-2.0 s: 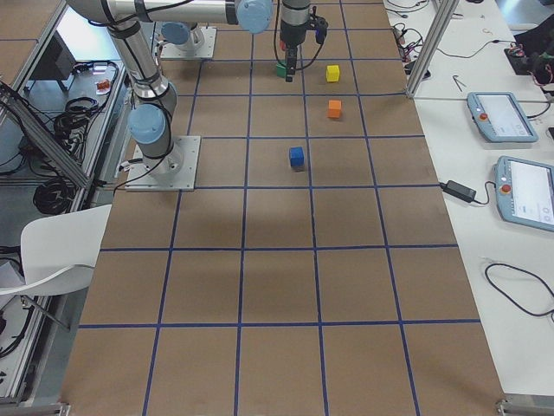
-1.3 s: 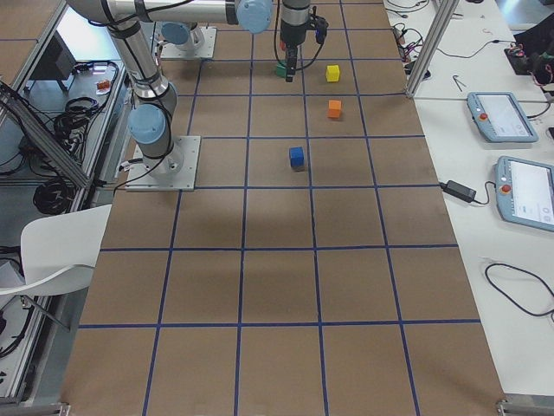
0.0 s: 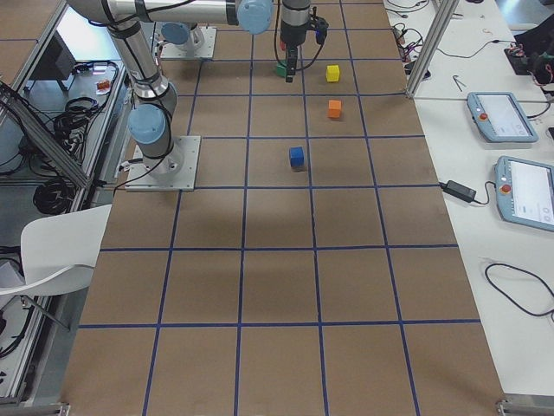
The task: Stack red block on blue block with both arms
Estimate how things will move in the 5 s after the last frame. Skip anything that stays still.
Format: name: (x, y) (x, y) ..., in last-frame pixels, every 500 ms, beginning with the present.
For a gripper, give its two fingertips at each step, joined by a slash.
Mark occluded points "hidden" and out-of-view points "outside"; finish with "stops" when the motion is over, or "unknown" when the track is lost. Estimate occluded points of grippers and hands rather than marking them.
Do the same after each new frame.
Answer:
red block: (287, 43) (287, 43) (287, 43) (287, 43) (287, 43) hidden hidden hidden (310, 62) (310, 77) (310, 90)
robot's left gripper: outside outside outside (295, 0)/(295, 10) (286, 25)/(287, 35) (282, 35)/(284, 45) (287, 35)/(288, 41) (303, 33)/(304, 39) (309, 58)/(310, 64) (310, 80)/(312, 87) (307, 88)/(309, 95)

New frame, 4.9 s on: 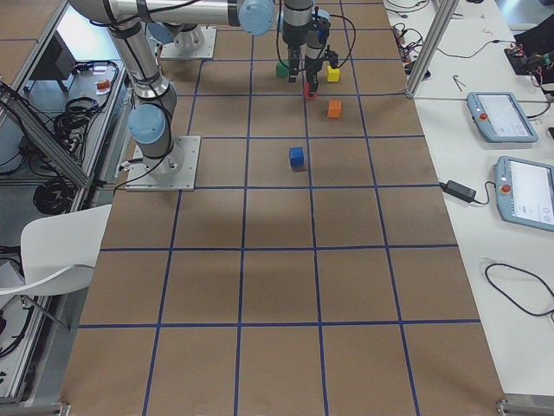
robot's left gripper: (308, 87)/(311, 94) (304, 87)/(306, 95) (306, 85)/(308, 93) (311, 58)/(315, 71) (309, 8)/(310, 20) outside stops
robot's right gripper: (292, 64)/(292, 82) (292, 65)/(293, 82) (291, 68)/(291, 86) (289, 71)/(290, 88) (297, 71)/(299, 88) (310, 69)/(315, 84) (312, 72)/(317, 87) (305, 76)/(311, 90) (303, 77)/(309, 91) (301, 81)/(307, 95) (303, 84)/(306, 92)

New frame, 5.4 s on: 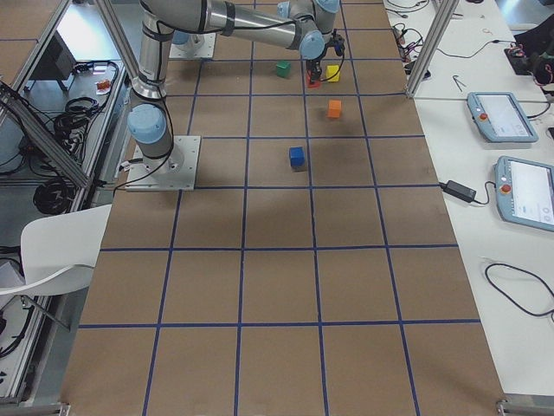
red block: (313, 79) (310, 99) (306, 120) (301, 135) (297, 143) (297, 145) stops
robot's right gripper: (308, 75)/(311, 84) (309, 86)/(311, 96) (301, 114)/(302, 125) (298, 132)/(299, 142) (293, 137)/(295, 148) (293, 138)/(296, 149) (294, 141)/(296, 151) (294, 141)/(296, 152) (293, 140)/(296, 153) (293, 137)/(297, 155) (296, 116)/(298, 134)

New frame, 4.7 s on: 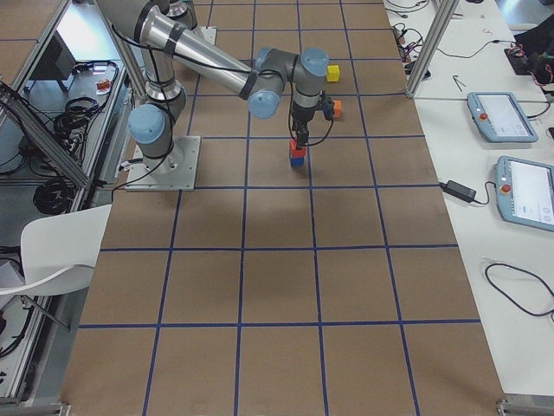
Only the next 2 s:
robot's right gripper: (295, 132)/(299, 150) (296, 97)/(298, 115) (291, 71)/(294, 87) (290, 65)/(293, 82) (293, 64)/(294, 81)

